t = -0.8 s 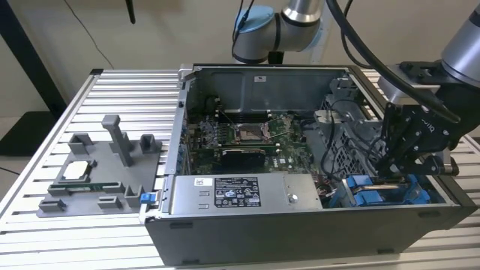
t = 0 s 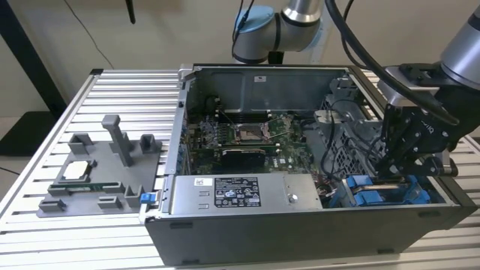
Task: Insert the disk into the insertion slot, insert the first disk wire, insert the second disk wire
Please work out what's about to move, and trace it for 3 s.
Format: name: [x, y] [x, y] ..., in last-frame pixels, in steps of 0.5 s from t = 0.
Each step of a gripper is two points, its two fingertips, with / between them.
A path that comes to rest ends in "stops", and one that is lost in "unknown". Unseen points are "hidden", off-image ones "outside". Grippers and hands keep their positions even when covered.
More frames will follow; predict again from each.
gripper: [383, 174]/[383, 174] [382, 175]/[382, 175] [382, 175]/[382, 175] [380, 169]/[387, 182] [377, 145]/[403, 191] [381, 139]/[408, 185] [384, 133]/[414, 179]

